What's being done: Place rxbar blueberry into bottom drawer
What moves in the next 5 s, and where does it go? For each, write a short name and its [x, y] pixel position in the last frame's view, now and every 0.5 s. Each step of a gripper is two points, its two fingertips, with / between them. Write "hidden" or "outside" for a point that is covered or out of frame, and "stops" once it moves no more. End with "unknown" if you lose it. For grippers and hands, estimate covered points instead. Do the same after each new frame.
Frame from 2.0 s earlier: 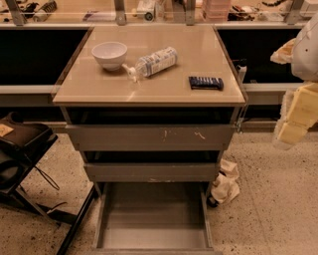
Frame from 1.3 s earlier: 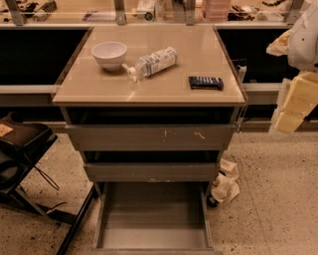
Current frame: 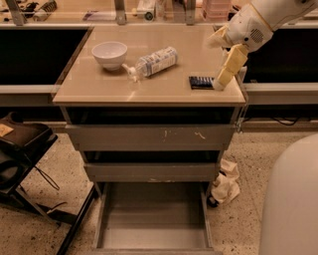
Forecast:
robot gripper with yellow fingers: [217, 88]/[207, 43] [213, 85]/[211, 42] [205, 77]/[218, 36] [203, 75]/[218, 33] [210, 71]/[227, 34] [215, 69]/[233, 37] [210, 75]/[227, 43] [208, 88]/[222, 62] [206, 91]/[218, 66] [204, 93]/[216, 68] [203, 91]/[216, 68]

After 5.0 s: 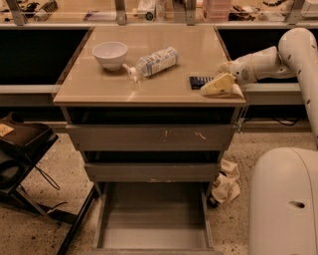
dark blue RXBAR: [206, 83] [206, 83] [207, 80] [207, 76] [206, 77] [208, 79] [208, 80] [236, 66] [255, 64] [258, 76] [245, 106]
robot gripper with yellow fingers: [203, 91]/[216, 68] [203, 87]/[216, 68] [206, 82]/[214, 69] [209, 78]/[213, 70] [208, 79]/[213, 71] [210, 81]/[213, 73] [211, 83]/[213, 74] [238, 73]/[242, 59] [257, 75]/[262, 55] [258, 88]/[263, 67] [245, 117]/[250, 97]

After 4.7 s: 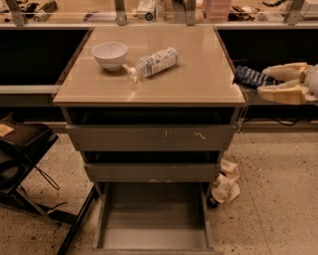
dark blue RXBAR: [258, 81] [238, 119] [219, 156] [210, 170] [201, 183] [191, 197] [180, 214] [171, 226] [168, 229] [167, 226] [167, 225]
robot gripper with yellow fingers: [259, 92]/[264, 72] [238, 129]/[243, 110] [217, 167]/[222, 149] [209, 179]/[213, 162] [200, 192]/[204, 176] [191, 205]/[195, 190] [180, 221]/[184, 206] [172, 233]/[175, 218] [168, 236]/[171, 222] [166, 231]/[170, 218] [167, 230]/[171, 217]

